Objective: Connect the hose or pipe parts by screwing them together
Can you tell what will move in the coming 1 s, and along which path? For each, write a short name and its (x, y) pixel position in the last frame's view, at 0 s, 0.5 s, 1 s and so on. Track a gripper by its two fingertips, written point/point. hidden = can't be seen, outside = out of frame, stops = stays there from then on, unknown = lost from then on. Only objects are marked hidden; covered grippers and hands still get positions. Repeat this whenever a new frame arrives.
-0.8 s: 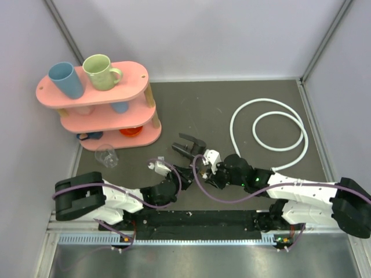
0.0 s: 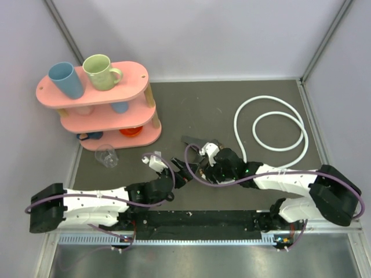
robot's left gripper: (187, 172)/(198, 164) (174, 160)/(187, 158) (156, 159)/(171, 165)
robot's right gripper: (207, 177)/(215, 167) (213, 164)/(229, 152) (236, 166)/(251, 157)

